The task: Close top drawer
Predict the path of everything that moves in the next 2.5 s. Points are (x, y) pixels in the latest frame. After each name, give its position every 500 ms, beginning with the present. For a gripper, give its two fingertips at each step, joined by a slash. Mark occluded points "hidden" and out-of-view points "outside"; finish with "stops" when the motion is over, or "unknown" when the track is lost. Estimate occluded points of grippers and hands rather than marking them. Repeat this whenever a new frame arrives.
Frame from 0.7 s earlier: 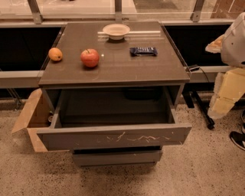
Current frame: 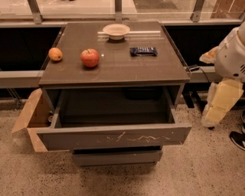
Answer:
robot gripper: (200, 59)/(207, 126) (186, 76)/(193, 139) (172, 93)/(180, 152) (163, 113)/(172, 162) (156, 142)/(162, 162) (157, 142)/(161, 150)

